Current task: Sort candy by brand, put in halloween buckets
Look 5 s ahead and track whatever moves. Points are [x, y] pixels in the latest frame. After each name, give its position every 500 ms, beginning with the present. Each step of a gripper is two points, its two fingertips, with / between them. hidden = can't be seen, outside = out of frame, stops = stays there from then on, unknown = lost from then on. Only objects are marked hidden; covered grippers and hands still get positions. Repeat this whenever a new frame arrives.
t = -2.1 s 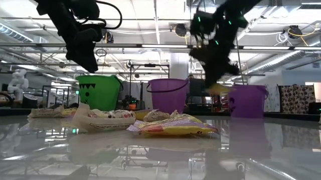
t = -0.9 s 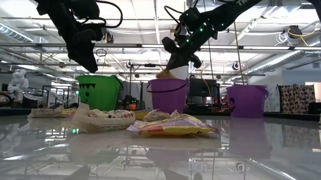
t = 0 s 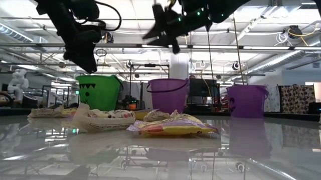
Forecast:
yellow candy packet: hidden hidden hidden hidden hidden [59, 97] [152, 56] [170, 69] hidden hidden hidden
robot's left gripper: [92, 73]/[96, 71] [81, 77]/[85, 74] [81, 75]/[81, 72] [80, 73]/[78, 69] [79, 73]/[78, 69] [76, 72]/[75, 68] [81, 65]/[81, 59] [90, 59]/[94, 51] [90, 58]/[95, 51] [73, 59]/[79, 53] [72, 48]/[78, 41]
robot's right gripper: [141, 38]/[145, 43] [104, 14]/[107, 22] outside/[9, 27] outside outside [84, 82]/[84, 82] [161, 53]/[161, 53] [174, 66]/[175, 66] [159, 61]/[163, 62] [117, 62]/[121, 68] [69, 88]/[77, 91]

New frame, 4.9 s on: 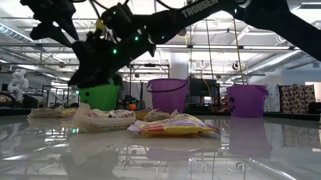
yellow candy packet: [73, 112] [74, 112] [80, 107] [105, 71] [150, 66] hidden hidden hidden hidden hidden hidden
robot's left gripper: [72, 48]/[78, 41] [75, 54]/[81, 48] [76, 61]/[82, 57] [78, 61]/[84, 58] [79, 61]/[84, 58] [78, 61]/[84, 58] [78, 63]/[83, 61] [69, 64]/[70, 63] [83, 59]/[83, 55] [82, 63]/[81, 60] [84, 62]/[83, 58]
robot's right gripper: [69, 83]/[78, 86] [71, 111]/[80, 112] [86, 129]/[89, 128] [109, 75]/[109, 75] [155, 69]/[155, 69] [169, 76]/[170, 76] [152, 65]/[155, 69] [136, 12]/[137, 26] [139, 56]/[145, 67] [174, 98]/[179, 100] [191, 138]/[192, 137]

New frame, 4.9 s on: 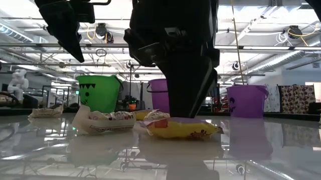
yellow and purple candy packet: [180, 128] [171, 114] [148, 72] [154, 65] hidden hidden hidden hidden hidden hidden hidden
robot's left gripper: [83, 62]/[82, 59] [87, 61]/[87, 58] [84, 61]/[87, 57] [87, 61]/[92, 55] [86, 61]/[93, 55] [88, 61]/[90, 58] [78, 57]/[74, 57] [79, 51]/[75, 49] stops
robot's right gripper: [187, 138]/[191, 137] [174, 105]/[174, 105] [147, 54]/[147, 54] [153, 63]/[153, 63] [169, 74]/[169, 74] [159, 67]/[163, 69] [108, 34]/[114, 41] outside outside outside outside

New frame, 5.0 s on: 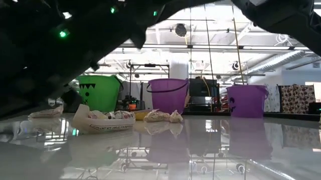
yellow and purple candy packet: hidden [11, 122] [10, 121] [11, 120] [60, 84] [124, 49] [153, 64] hidden hidden hidden hidden
robot's left gripper: [78, 52]/[74, 50] [78, 52]/[73, 50] [78, 52]/[73, 50] [78, 52]/[73, 50] [78, 52]/[74, 50] [75, 59]/[73, 55] [63, 79]/[63, 74] [79, 68]/[79, 62] [78, 68]/[75, 62] [75, 68]/[70, 63] [82, 57]/[75, 48]
robot's right gripper: outside [17, 87]/[24, 89] outside/[34, 129] [37, 136]/[39, 136] [86, 71]/[87, 71] [137, 44]/[137, 44] [163, 57]/[163, 57] [174, 69]/[175, 69] [160, 62]/[164, 64] [131, 66]/[136, 68] [139, 100]/[152, 100]

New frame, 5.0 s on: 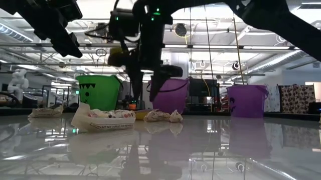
yellow candy packet: [144, 114] [144, 114] [146, 112] [154, 71] hidden hidden hidden hidden hidden hidden hidden
white candy packet: [157, 116] [157, 116] [158, 117] [158, 117] [158, 117] [158, 117] [158, 117] [158, 117] [158, 116] [160, 112] [161, 108]
robot's left gripper: [82, 57]/[75, 48] [80, 58]/[76, 48] [83, 60]/[82, 51] [84, 60]/[84, 51] [85, 60]/[84, 52] [81, 57]/[76, 49] [78, 54]/[69, 45] [97, 53]/[92, 42] [163, 94]/[170, 90] [159, 119]/[169, 117] [164, 118]/[165, 118]
robot's right gripper: [139, 100]/[152, 100] [143, 112]/[158, 113] [148, 114]/[149, 114] [155, 70]/[155, 70] [172, 67]/[172, 67] [168, 68]/[174, 69] [135, 47]/[142, 52] [167, 41]/[175, 44] [189, 29]/[189, 32] [222, 31]/[223, 33] [238, 44]/[242, 48]

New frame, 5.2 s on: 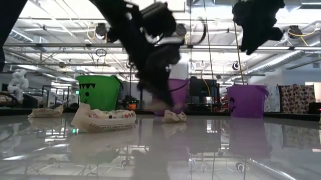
white candy packet: [161, 106] [169, 43] [174, 6] [174, 8] [174, 9] [174, 10] [182, 19] [225, 55] [248, 75] [248, 82] hidden
robot's left gripper: [170, 107]/[171, 107] [191, 34]/[191, 34] outside [185, 0]/outside [185, 2]/[185, 1] [185, 2]/[185, 1] [183, 12]/[183, 3] [155, 35]/[157, 30] [149, 42]/[150, 37] [148, 42]/[149, 36] [138, 44]/[139, 40]
robot's right gripper: [243, 52]/[248, 55] [227, 42]/[230, 48] [194, 6]/[194, 12] [193, 5]/[190, 8] outside/[187, 1] [188, 1]/[187, 2] [191, 7]/[190, 7] [228, 49]/[228, 49] [250, 68]/[250, 68] [247, 77]/[247, 77] [248, 77]/[249, 77]

